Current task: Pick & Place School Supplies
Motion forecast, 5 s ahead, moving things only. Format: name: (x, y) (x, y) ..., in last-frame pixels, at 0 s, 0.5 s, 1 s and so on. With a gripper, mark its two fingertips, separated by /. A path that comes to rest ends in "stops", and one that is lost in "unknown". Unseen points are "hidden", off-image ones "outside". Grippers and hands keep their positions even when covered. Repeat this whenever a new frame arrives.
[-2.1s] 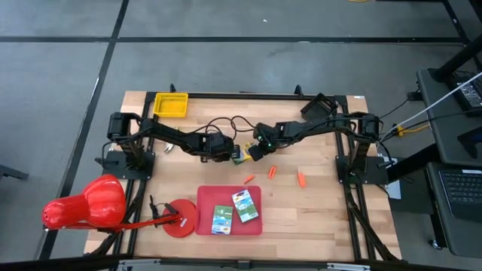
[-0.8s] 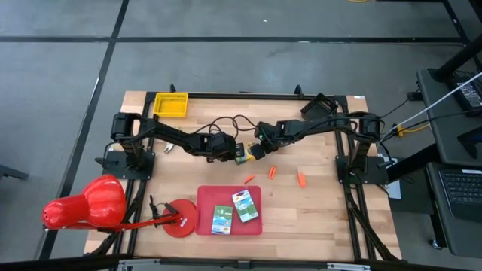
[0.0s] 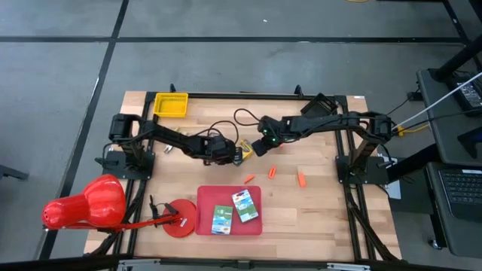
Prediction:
robot's right gripper: (263, 145)/(263, 145) (254, 148)/(258, 146) (251, 146)/(255, 144) (250, 149)/(254, 147) (248, 149)/(252, 148) (247, 148)/(251, 147) (245, 148)/(249, 147) (245, 150)/(249, 149) (247, 151)/(247, 151) (249, 148)/(249, 148) (250, 142)/(250, 142)

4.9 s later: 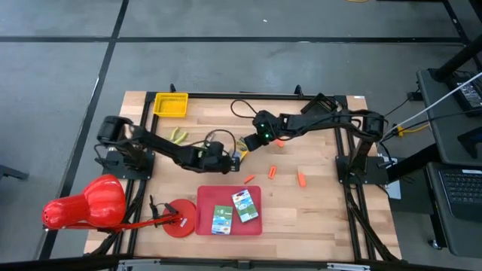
yellow crayon box: (239, 150) (244, 165) (250, 180) (242, 199) (219, 213) (218, 202) (221, 196) stops
robot's left gripper: (231, 161)/(233, 161) (221, 142)/(226, 143) (207, 143)/(212, 144) (208, 146)/(213, 147) (208, 152)/(212, 154) (200, 154)/(205, 156) (183, 147)/(188, 148) (185, 134)/(193, 138) (194, 143)/(202, 147) (201, 149)/(203, 151) (222, 127)/(223, 127)
robot's right gripper: (250, 143)/(250, 143) (252, 142)/(252, 142) (257, 163)/(257, 163) (248, 196)/(248, 196) (223, 209)/(223, 209) (220, 206)/(223, 204) (227, 163)/(232, 161) (233, 145)/(239, 144) (252, 137)/(258, 134) (257, 134)/(263, 131) (271, 124)/(277, 121)

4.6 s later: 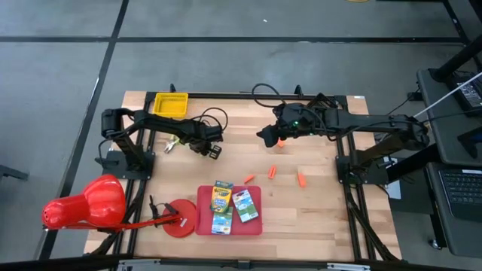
robot's left gripper: (203, 148)/(204, 149) (224, 119)/(226, 118) (209, 96)/(210, 94) (188, 99)/(188, 98) (173, 104)/(174, 102) (173, 110)/(173, 108) (175, 106)/(175, 103) (174, 106)/(175, 102) (176, 103)/(177, 99) (174, 101)/(174, 96) (168, 95)/(171, 90)
robot's right gripper: (257, 134)/(263, 131) (275, 122)/(281, 119) (278, 127)/(285, 123) stops

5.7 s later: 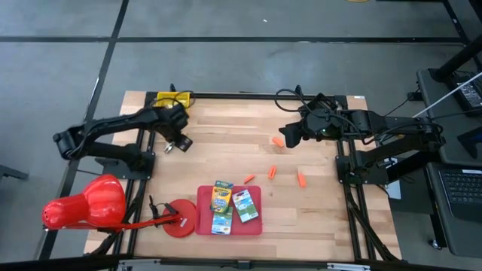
green-handled pliers: (175, 140) (175, 140) (175, 140) (175, 139) (178, 141) (178, 112) (179, 94) (176, 96) (172, 102) stops
robot's left gripper: (180, 141)/(184, 144) (181, 138)/(184, 141) (179, 136)/(183, 139) (179, 132)/(184, 136) (184, 138)/(186, 139) (196, 107)/(197, 107) (182, 85)/(183, 84) (169, 88)/(170, 87) (165, 97)/(165, 96) (162, 96)/(163, 91) (187, 69)/(190, 65)

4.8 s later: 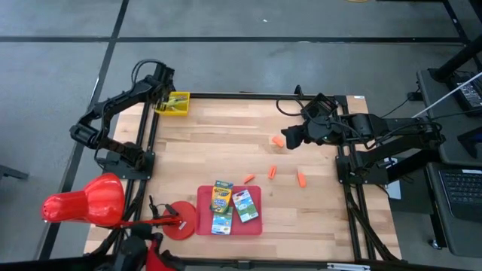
orange eraser: (278, 142) (278, 142) hidden hidden (278, 142) (278, 142) (275, 139) (271, 132) hidden (270, 132) (270, 132)
robot's left gripper: (166, 93)/(167, 86) (230, 107)/(229, 109) (245, 138)/(245, 142) (237, 130)/(237, 136) (230, 122)/(231, 128) (230, 122)/(231, 127) (225, 117)/(226, 122) (222, 113)/(222, 118) (221, 112)/(222, 117) (220, 112)/(221, 117) (215, 110)/(215, 115)
robot's right gripper: (282, 131)/(289, 129) (285, 145)/(293, 141) (282, 149)/(288, 142) (277, 146)/(283, 139) (276, 144)/(282, 137) (277, 147)/(283, 140) (278, 146)/(279, 144) (281, 134)/(281, 134) (275, 132)/(279, 131) (267, 128)/(273, 125) (267, 129)/(272, 127)

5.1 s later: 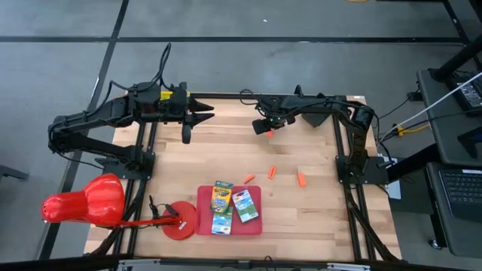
orange eraser: (270, 132) (270, 132) (272, 131) hidden hidden hidden hidden hidden (318, 105) stops
robot's right gripper: (267, 129)/(272, 127) (267, 133)/(273, 131) (269, 135)/(274, 134) (273, 136)/(278, 134) (276, 134)/(278, 133) (303, 114)/(305, 113) (317, 109)/(319, 109) (307, 115)/(318, 113) (303, 164)/(306, 163) (301, 181)/(306, 180) (297, 183)/(302, 183)

